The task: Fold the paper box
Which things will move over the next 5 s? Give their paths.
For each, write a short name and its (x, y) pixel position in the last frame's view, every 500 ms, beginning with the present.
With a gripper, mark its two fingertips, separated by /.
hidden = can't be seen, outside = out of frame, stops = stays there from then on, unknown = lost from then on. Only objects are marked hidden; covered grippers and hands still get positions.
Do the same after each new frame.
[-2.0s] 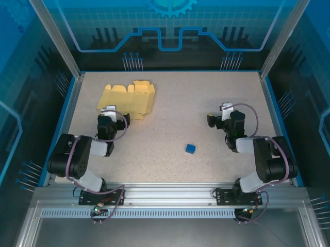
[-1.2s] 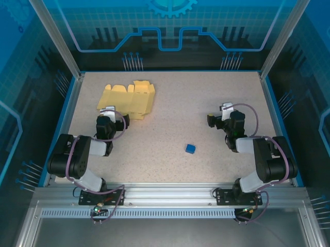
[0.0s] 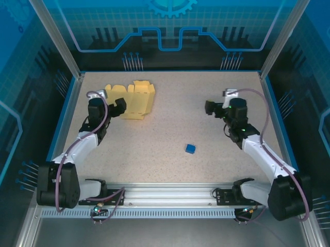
yellow paper box: (127, 101) (127, 101) (127, 101) (127, 101) (131, 102) (136, 104) (136, 104) (139, 104) (147, 103) (160, 100) (176, 102)
robot's left gripper: (105, 105)/(121, 100) (138, 106)/(151, 107) (139, 114)/(150, 117) (140, 118)/(150, 120) (153, 116)/(161, 117) (161, 111)/(169, 111) (135, 105)/(146, 104) (132, 106)/(143, 104) (130, 108)/(142, 107) (131, 99)/(143, 99) (142, 94)/(153, 95)
robot's right gripper: (210, 101)/(228, 101) (183, 109)/(200, 106) (183, 110)/(200, 107) (182, 112)/(199, 109) (184, 112)/(201, 109) (189, 107)/(204, 108) (161, 111)/(173, 114) (157, 115)/(164, 118) (162, 113)/(163, 113) (188, 98)/(188, 98) (201, 101)/(201, 101)

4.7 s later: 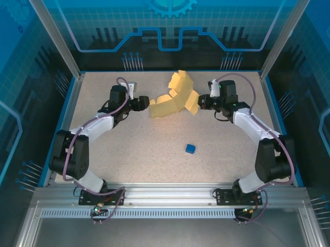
yellow paper box: (176, 98) (175, 105) (175, 110) (177, 109) (179, 107) (179, 108) (174, 110) (174, 110) (174, 110) (172, 111) (170, 110)
robot's left gripper: (136, 99)/(147, 99) (147, 94)/(158, 96) (157, 93)/(166, 96) (163, 95)/(167, 97) (165, 97)/(165, 98) (159, 89)/(159, 89) (155, 89)/(155, 90) (155, 90)/(155, 90) (155, 90)/(155, 90) (151, 91)/(155, 94) (148, 93)/(155, 99)
robot's right gripper: (198, 100)/(198, 100) (203, 106)/(203, 106) (203, 110)/(203, 110) (203, 110)/(203, 110) (203, 110)/(204, 110) (200, 108)/(209, 106) (192, 90)/(202, 83) (184, 93)/(190, 85) (184, 93)/(185, 91) (186, 92)/(186, 92) (188, 94)/(188, 94)

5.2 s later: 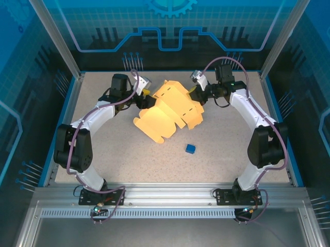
yellow paper box: (170, 110) (168, 111) (168, 111) (168, 111) (168, 111) (168, 111) (166, 112) (162, 123) (169, 123) stops
robot's left gripper: (150, 93)/(156, 99) (153, 93)/(158, 99) (156, 95)/(158, 97) (157, 96)/(157, 97) (155, 99)/(155, 99) (155, 99)/(155, 99) (153, 100)/(153, 100) (144, 105)/(150, 106) (146, 114)/(153, 115) (167, 123)/(171, 124) (169, 126)/(171, 126)
robot's right gripper: (188, 95)/(188, 95) (186, 96)/(186, 96) (190, 95)/(190, 95) (190, 91)/(190, 91) (185, 91)/(185, 91) (183, 91)/(183, 91) (183, 94)/(183, 94) (179, 106)/(179, 106) (185, 107)/(186, 107) (188, 108)/(189, 108) (188, 107)/(188, 107)

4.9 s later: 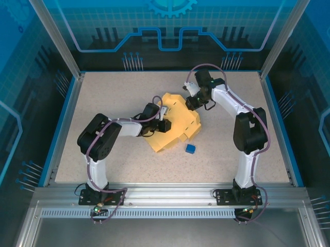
robot's left gripper: (169, 125)/(170, 126) (171, 125)/(172, 125) (171, 124)/(172, 124) (171, 123)/(173, 124) (167, 122)/(171, 122) (150, 114)/(156, 114) (160, 114)/(166, 116) (161, 112)/(168, 116) (152, 107)/(162, 111) (156, 108)/(164, 112) (161, 114)/(167, 117)
robot's right gripper: (188, 107)/(188, 107) (186, 107)/(186, 107) (178, 108)/(179, 107) (176, 109)/(177, 109) (183, 106)/(184, 106) (184, 105)/(185, 105) (183, 107)/(184, 106) (185, 104)/(185, 103) stops

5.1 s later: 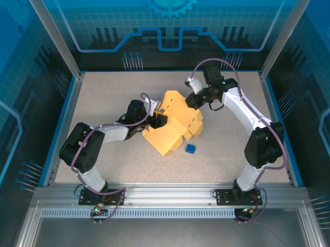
robot's left gripper: (162, 114)/(168, 118) (158, 113)/(165, 118) (159, 113)/(166, 119) (159, 103)/(168, 110) (162, 110)/(166, 113) (168, 114)/(172, 117) (165, 112)/(170, 116) (161, 95)/(167, 99) (167, 93)/(171, 96) (173, 97)/(176, 100) (166, 97)/(171, 101)

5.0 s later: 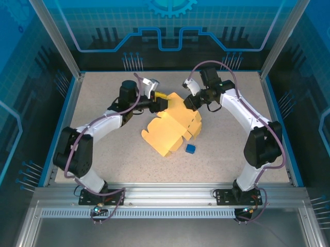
robot's left gripper: (166, 97)/(171, 101) (153, 93)/(161, 99) (140, 100)/(149, 104) (134, 105)/(143, 107) (131, 105)/(141, 106) (132, 107)/(141, 108) (134, 106)/(143, 107) (138, 105)/(146, 104) (145, 106)/(151, 105) (148, 107)/(155, 106) (152, 108)/(159, 107)
robot's right gripper: (185, 105)/(185, 104) (182, 105)/(183, 104) (183, 104)/(184, 104) (183, 108)/(183, 107) (179, 102)/(179, 101) stops

